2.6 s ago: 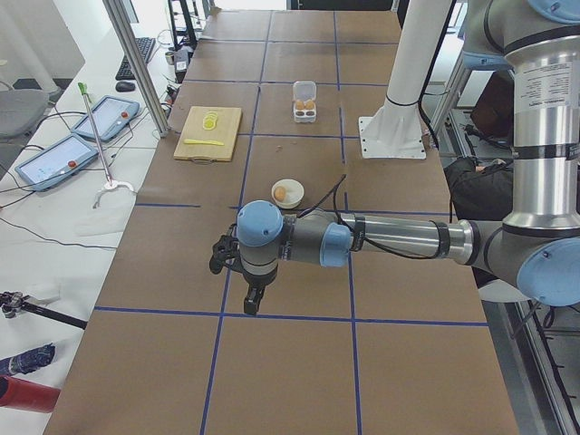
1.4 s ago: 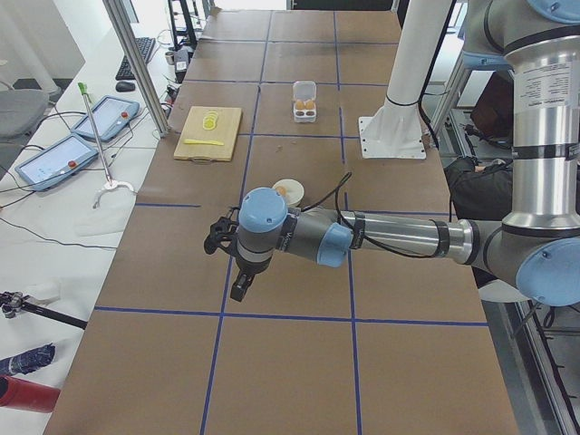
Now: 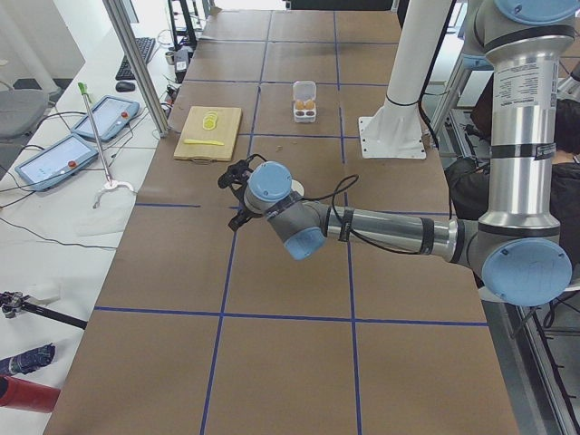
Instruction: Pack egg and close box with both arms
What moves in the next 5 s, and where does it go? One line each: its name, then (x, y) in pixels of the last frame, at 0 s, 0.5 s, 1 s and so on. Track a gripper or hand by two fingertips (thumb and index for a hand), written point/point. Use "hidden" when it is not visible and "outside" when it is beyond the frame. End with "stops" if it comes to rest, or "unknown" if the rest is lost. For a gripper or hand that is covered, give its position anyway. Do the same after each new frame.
hand on the left: outside outside outside outside (483, 172)/(488, 177) (482, 172)/(488, 177) (481, 173)/(487, 176) (480, 173)/(486, 176) (483, 172)/(485, 173) (488, 169)/(483, 167) (492, 167)/(480, 162)
hand on the right: outside outside (515, 160)/(518, 149) (515, 162)/(519, 150) (515, 165)/(520, 152) (514, 167)/(520, 153) (512, 166)/(517, 152) (509, 166)/(514, 152) (500, 165)/(501, 156) (485, 165)/(480, 163) (472, 164)/(461, 169)
robot's left gripper: (239, 223)/(261, 203) (256, 196)/(269, 174) (272, 187)/(274, 169) (282, 188)/(279, 174) (283, 193)/(279, 182) (283, 196)/(280, 184) (283, 195)/(282, 183) (283, 195)/(283, 182) (282, 197)/(283, 185) stops

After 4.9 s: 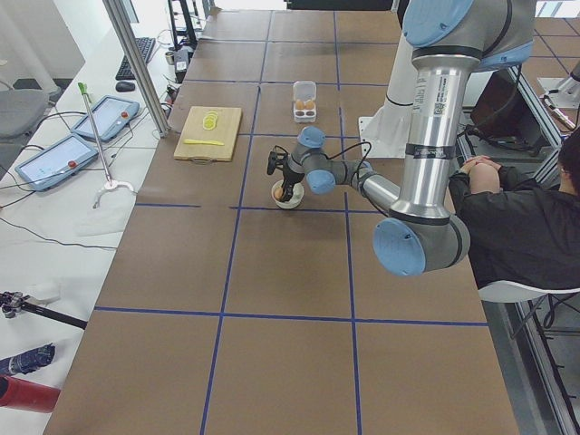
hand on the left: (493, 167)/(481, 162) (487, 168)/(474, 163) (481, 169)/(467, 164) stops
hand on the right: (472, 164)/(461, 169) (468, 164)/(457, 169) (465, 164)/(453, 169) (464, 164)/(452, 169) (464, 164)/(453, 169) (465, 164)/(453, 169) (466, 164)/(454, 169) (463, 164)/(452, 169) stops
robot's left gripper: (282, 201)/(284, 188) (282, 202)/(284, 189) (282, 200)/(283, 189) (282, 199)/(284, 187) (285, 196)/(287, 183) (284, 194)/(283, 183) (280, 192)/(275, 181) (281, 197)/(274, 187) (281, 199)/(273, 190) (280, 203)/(272, 194) (279, 203)/(271, 194)

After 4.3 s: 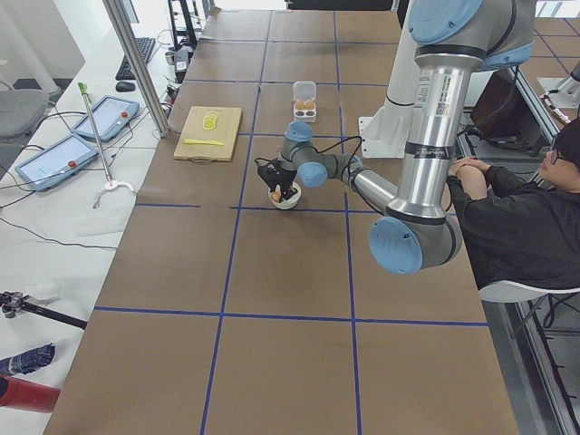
brown egg: (275, 196) (274, 196) (271, 189) (268, 181) (265, 168) (259, 131) (267, 103) (288, 88) (296, 87) (302, 97) (307, 106)
robot's left gripper: (281, 202)/(273, 192) (280, 203)/(272, 194) (279, 202)/(272, 194) (282, 192)/(275, 183) (267, 177)/(262, 167) (251, 134)/(254, 124) (265, 106)/(272, 98) (286, 90)/(296, 88) (291, 93)/(301, 93) (299, 101)/(309, 101) (304, 105)/(313, 105)

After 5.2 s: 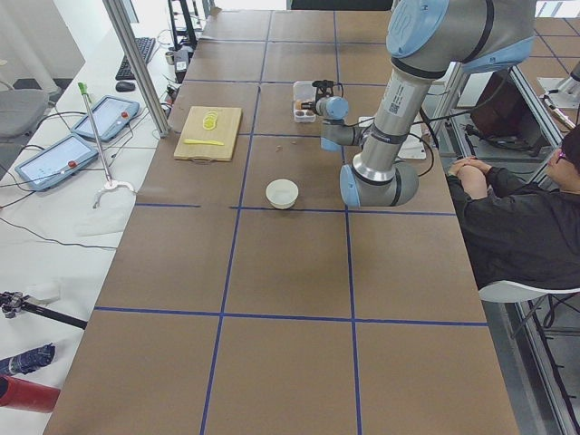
robot's left gripper: (305, 105)/(315, 105) (306, 103)/(315, 103) (306, 102)/(316, 101) (306, 103)/(316, 103) (305, 104)/(318, 104) (302, 100)/(317, 98) (291, 101)/(311, 98) (259, 125)/(279, 118) (221, 171)/(240, 157) (204, 236)/(222, 217) (226, 296)/(237, 269)

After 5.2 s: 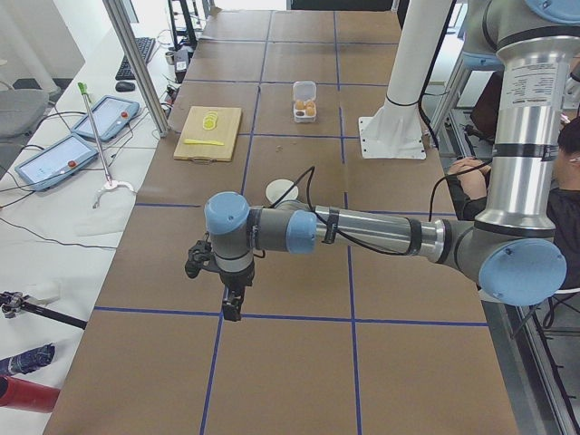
robot's left gripper: (238, 318)/(248, 287) (252, 328)/(261, 293) (252, 327)/(261, 292) (249, 326)/(259, 291) (248, 325)/(259, 290) (249, 325)/(259, 290) (249, 325)/(259, 290) (249, 325)/(259, 290) (248, 325)/(259, 291) (249, 327)/(259, 292) (249, 333)/(259, 298)
robot's right gripper: (295, 6)/(294, 1) (293, 7)/(293, 3) (295, 27)/(296, 24) (296, 63)/(297, 59) (302, 90)/(302, 85) (302, 95)/(303, 91) (299, 90)/(301, 84) (294, 65)/(294, 57) (296, 24)/(293, 15) (301, 7)/outside (307, 5)/outside

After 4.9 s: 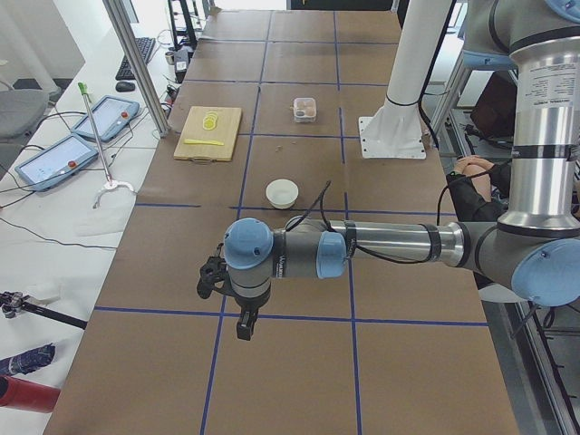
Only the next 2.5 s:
hand on the left: (484, 169)/(469, 164) (478, 174)/(464, 172) (471, 179)/(459, 180) (465, 184)/(454, 187) outside outside
robot's left gripper: (249, 331)/(259, 297) (250, 342)/(260, 307) stops

